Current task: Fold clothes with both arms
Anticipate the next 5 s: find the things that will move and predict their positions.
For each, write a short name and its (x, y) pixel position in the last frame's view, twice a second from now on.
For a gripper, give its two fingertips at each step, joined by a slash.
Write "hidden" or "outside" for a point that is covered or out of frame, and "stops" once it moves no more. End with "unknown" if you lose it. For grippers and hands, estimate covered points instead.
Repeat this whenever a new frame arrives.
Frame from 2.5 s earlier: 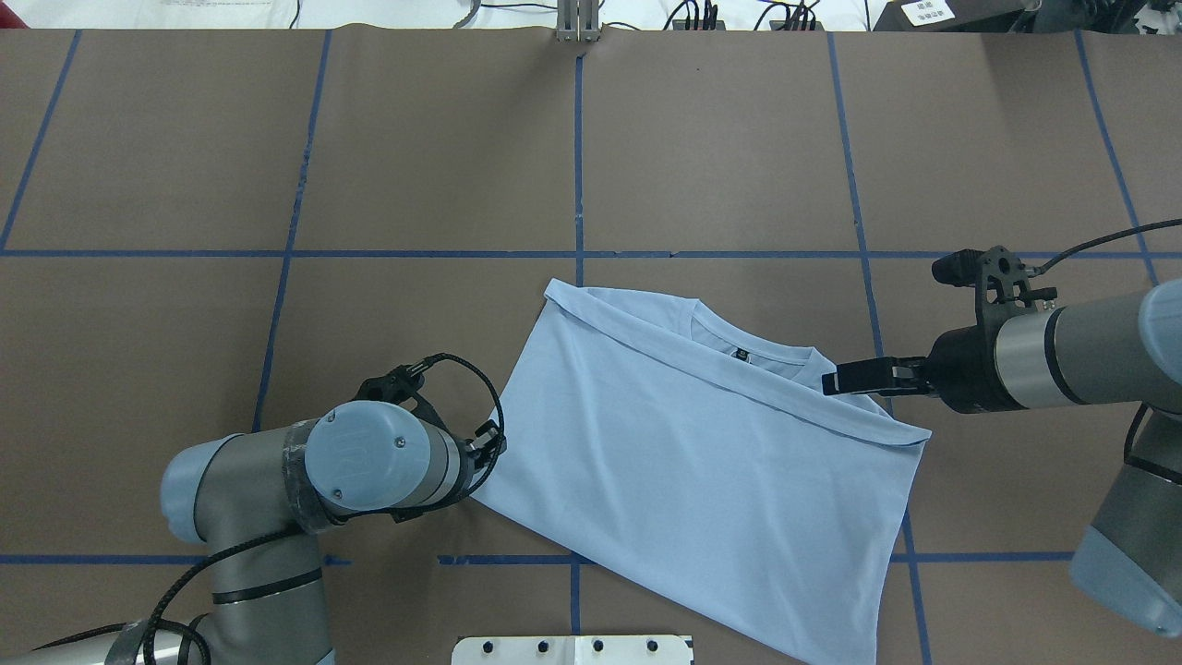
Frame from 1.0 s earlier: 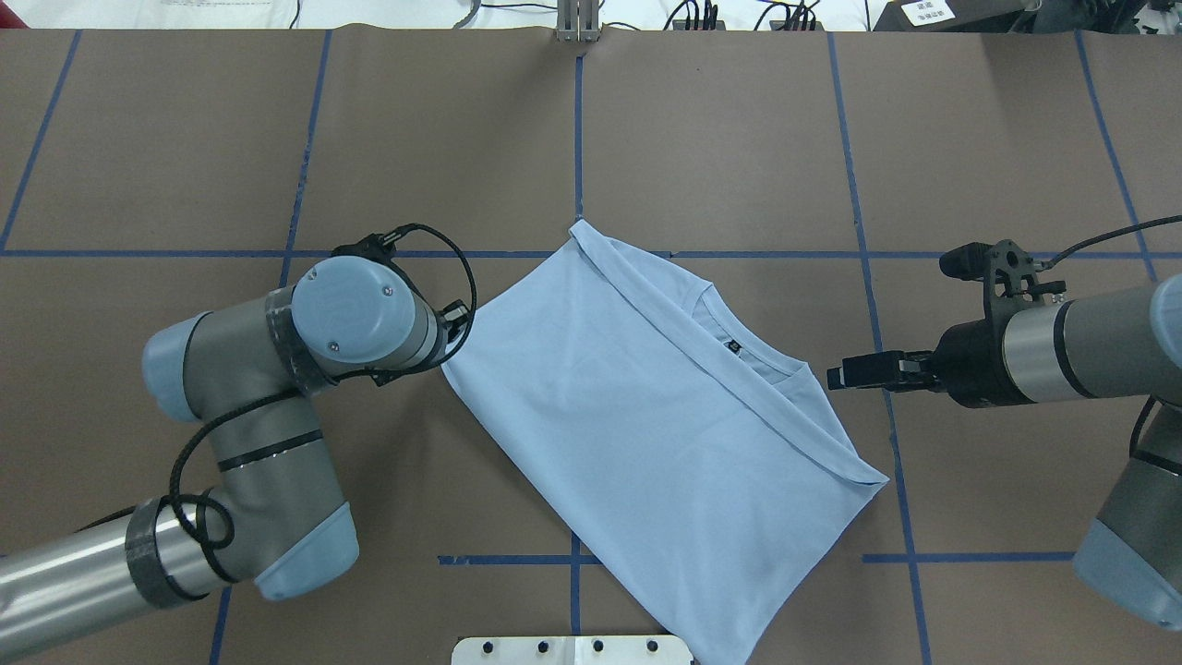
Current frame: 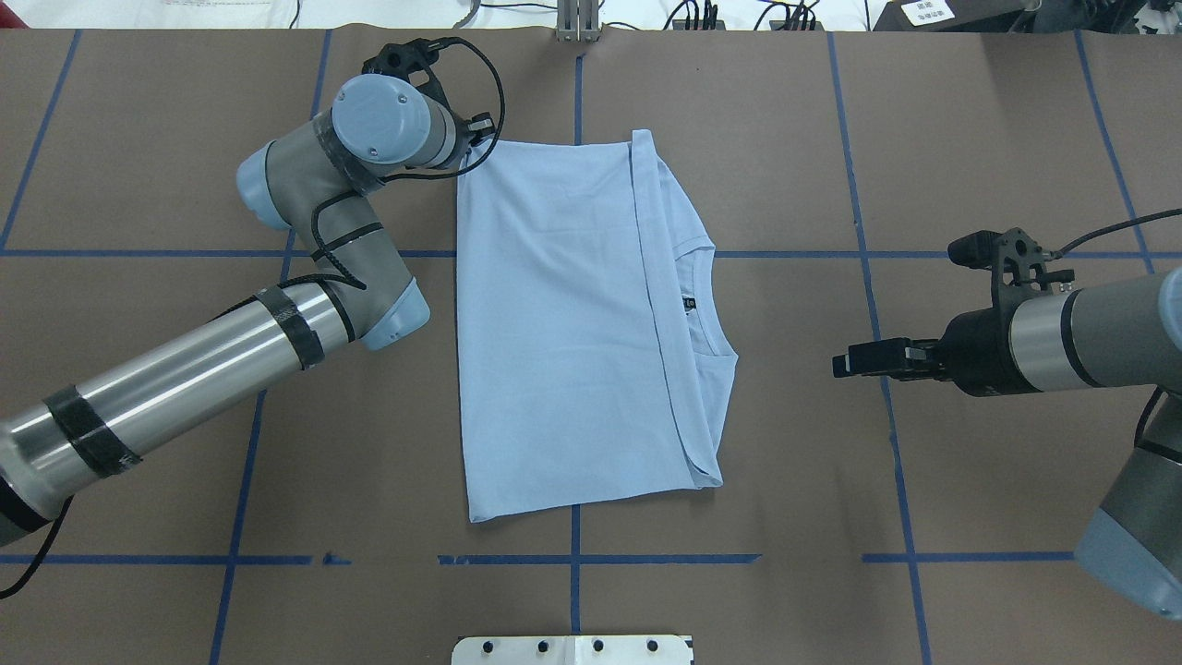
robot's left gripper: (465, 146)/(466, 146) (490, 127)/(492, 126) (461, 116)/(504, 103) (409, 146)/(470, 133) (361, 188)/(430, 178) (366, 219)/(437, 211) (375, 237)/(445, 229) (382, 248)/(452, 241) (391, 262)/(460, 254) (403, 276)/(471, 267) (407, 280)/(475, 271)
robot's right gripper: (835, 367)/(895, 371) (836, 366)/(895, 370) (826, 365)/(886, 368) (777, 364)/(843, 367) (652, 420)/(724, 407) (634, 460)/(701, 435) (649, 467)/(713, 438) (660, 460)/(723, 431) (670, 453)/(732, 423) (705, 439)/(767, 411) (742, 425)/(805, 397)

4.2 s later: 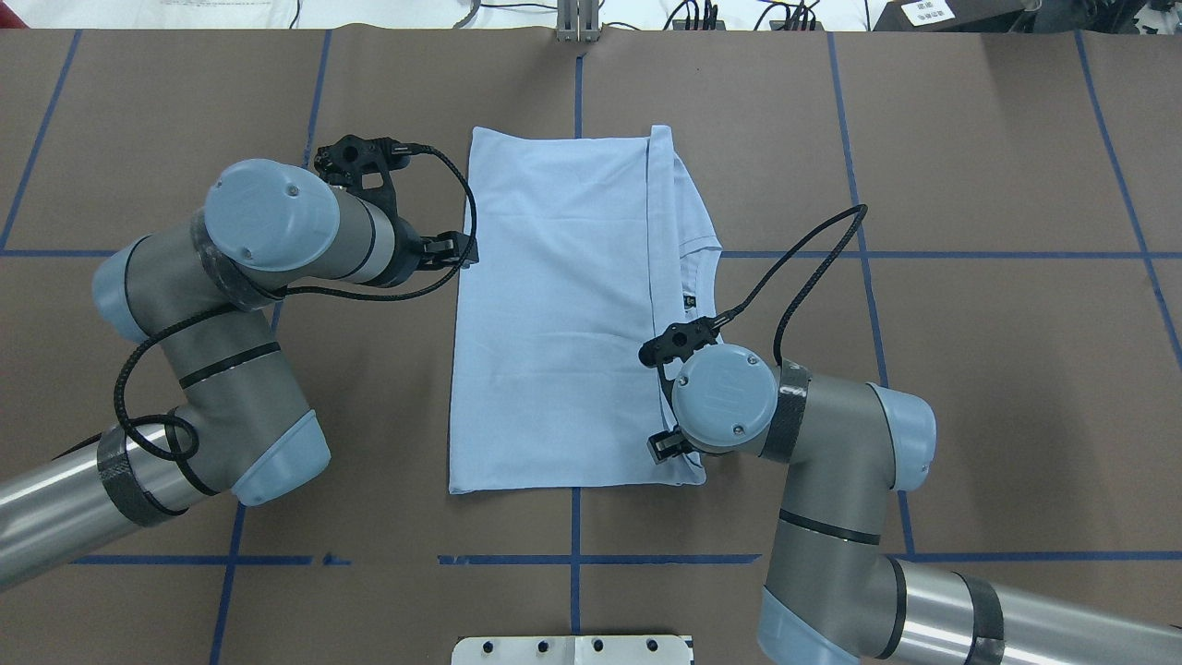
light blue T-shirt: (580, 312) (597, 319) (605, 321) stops
robot's left gripper: (396, 267)/(464, 259) (406, 279)/(474, 270) (406, 280)/(474, 271) (408, 279)/(476, 271) (408, 278)/(476, 270) (399, 260)/(468, 252) (397, 299)/(466, 288) (429, 428)/(492, 393) (455, 500)/(516, 461) (476, 520)/(530, 485) (491, 512)/(521, 492)
robot's right gripper: (677, 447)/(740, 418) (724, 435)/(786, 407) (746, 422)/(809, 393) (761, 410)/(824, 382) (751, 370)/(817, 345) (696, 328)/(761, 304) (675, 326)/(741, 303) (682, 341)/(752, 322) (684, 336)/(755, 319) (687, 331)/(758, 315) (690, 326)/(762, 310)

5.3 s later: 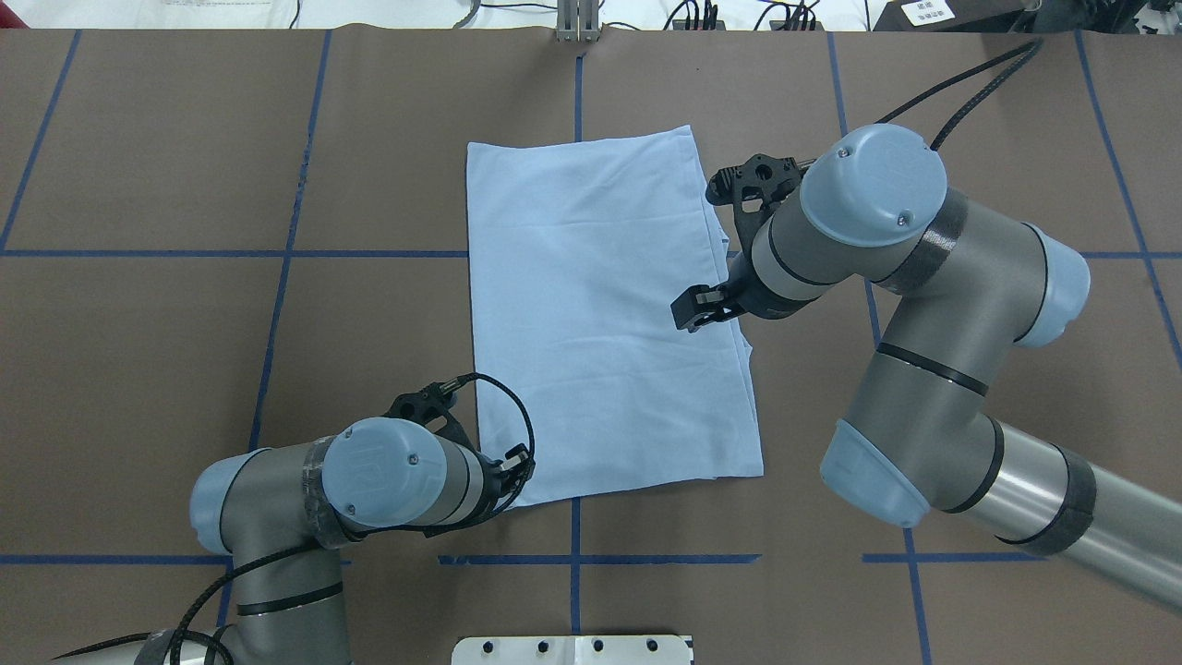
robot's left gripper: (489, 503)/(517, 484) (490, 503)/(518, 484) (496, 503)/(521, 486) (506, 494)/(507, 494) (494, 497)/(495, 496) (496, 501)/(498, 500) stops
robot's right gripper: (692, 324)/(763, 309) (693, 325)/(765, 309) (695, 325)/(766, 310) (697, 326)/(768, 311) (684, 350)/(758, 347) (666, 416)/(739, 432) (678, 461)/(747, 488) (680, 473)/(747, 501) (682, 474)/(748, 500) (681, 462)/(746, 490) (675, 464)/(740, 491)

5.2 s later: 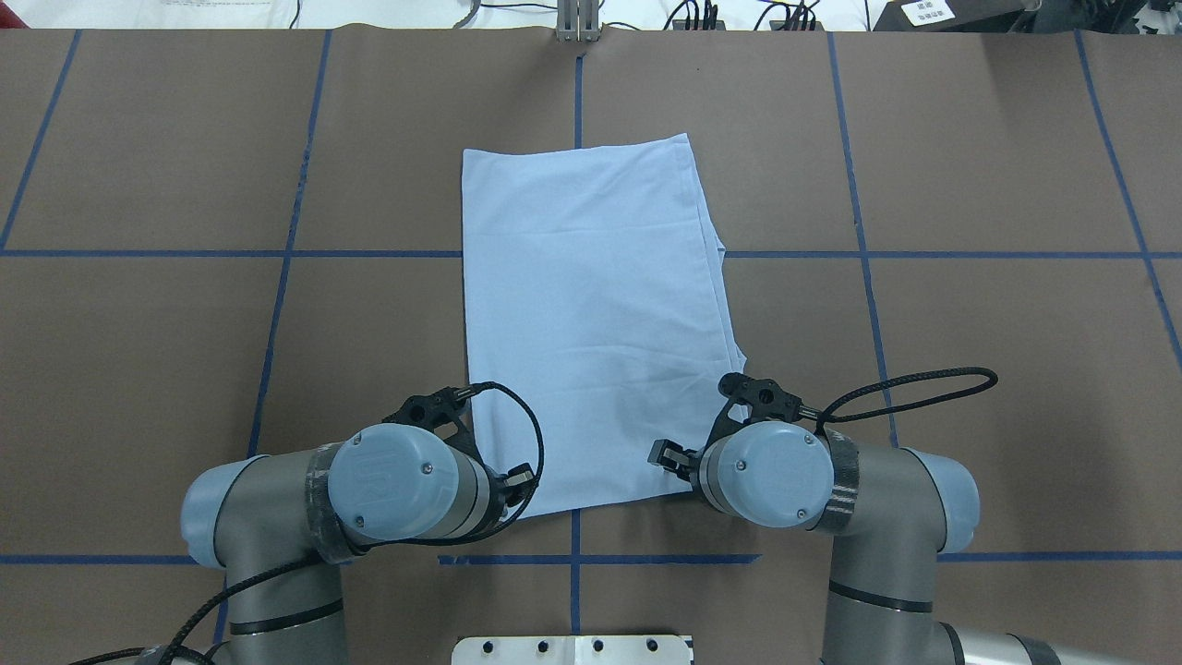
light blue T-shirt: (598, 325) (598, 325) (598, 327) (599, 329) (600, 331) (597, 334) (583, 387) (574, 433) (573, 388) (575, 368) (573, 353)
robot's left gripper: (501, 506)/(502, 506) (501, 506)/(502, 506) (501, 506)/(502, 506) (501, 506)/(502, 505) (500, 506)/(501, 505) (498, 507)/(499, 506) (485, 569)/(486, 569) (466, 607)/(468, 606) (455, 519)/(457, 518) (459, 421)/(461, 420) (450, 335)/(451, 334)
robot's right gripper: (672, 464)/(737, 491) (675, 463)/(737, 489) (679, 465)/(733, 488) (686, 468)/(715, 480) (693, 465)/(698, 467) (683, 460)/(687, 462) (680, 503)/(684, 505) (664, 562)/(669, 564) (644, 436)/(649, 438) (636, 356)/(641, 358) (624, 300)/(628, 302)

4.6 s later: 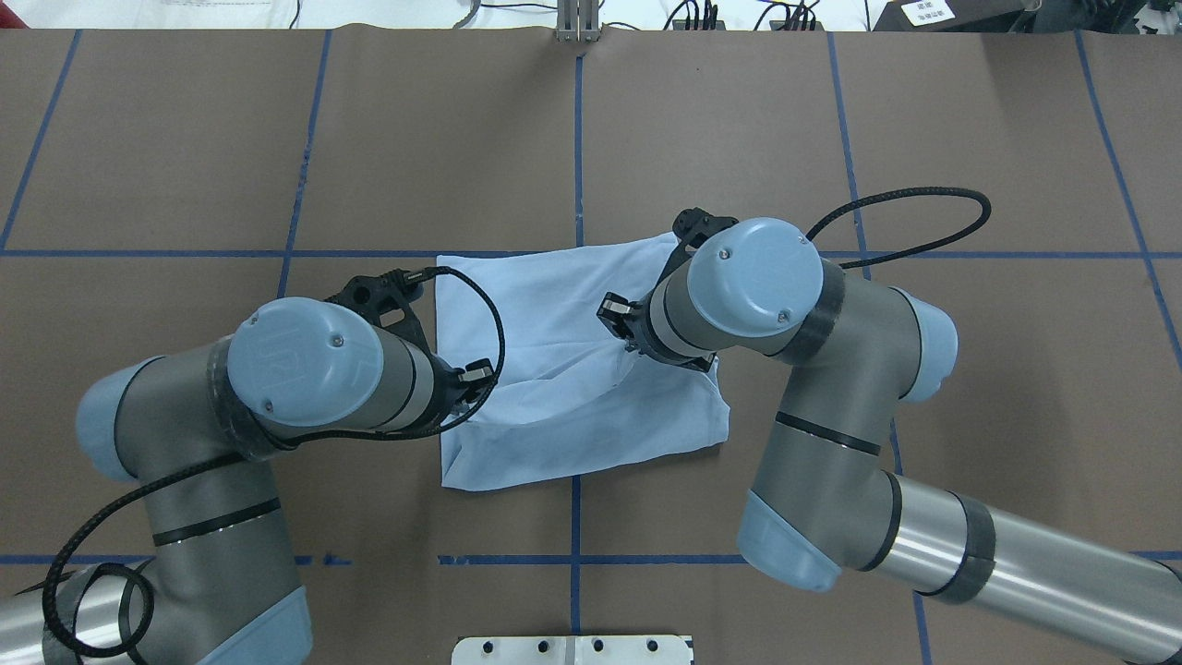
robot's left gripper: (461, 406)/(463, 405) (449, 308)/(450, 307) (434, 236)/(460, 223) (381, 194)/(441, 167) (364, 190)/(426, 163) stops
robot's right gripper: (633, 346)/(637, 348) (620, 283)/(625, 287) (616, 234)/(649, 251) (617, 189)/(676, 220) (614, 227)/(679, 243) (632, 281)/(698, 276) (648, 294)/(711, 279) (665, 277)/(728, 261) (678, 254)/(741, 237) (646, 252)/(710, 236) (625, 285)/(688, 269)

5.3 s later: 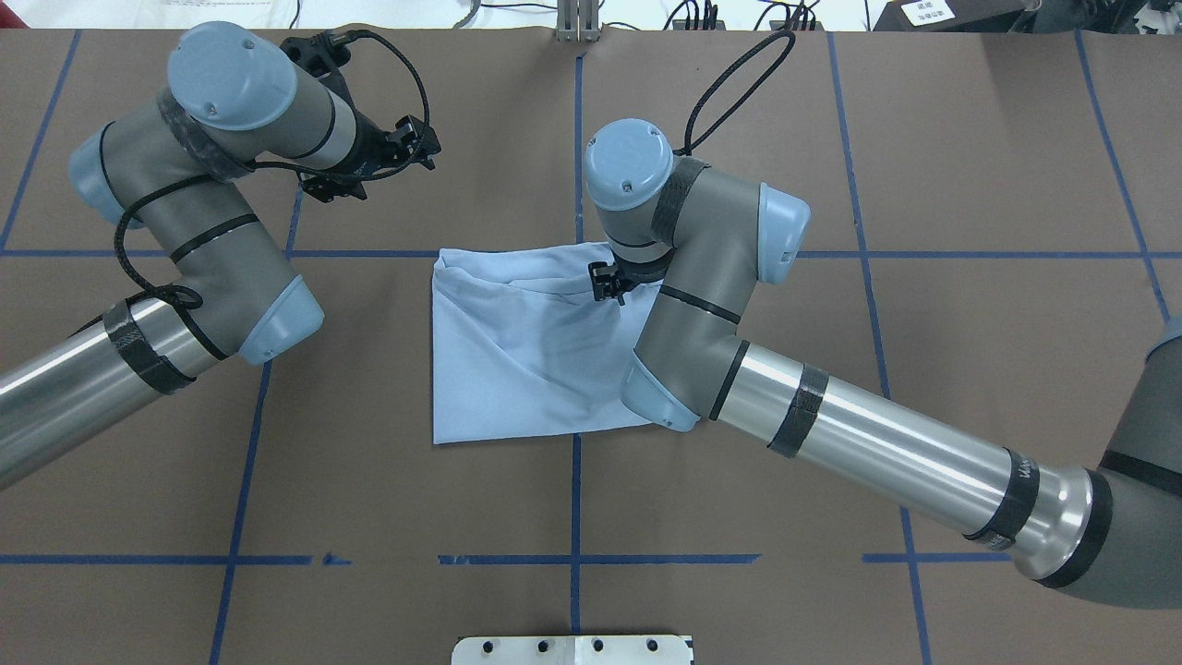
robot's left gripper: (366, 190)/(428, 163) (367, 190)/(429, 163) (368, 191)/(430, 163) (335, 176)/(400, 154) (114, 106)/(186, 106) outside outside outside outside outside outside
robot's right gripper: (624, 298)/(686, 281) (641, 281)/(703, 263) (674, 242)/(736, 223) (728, 172)/(793, 152) (905, 108)/(973, 88) (1157, 133)/outside outside outside outside outside outside

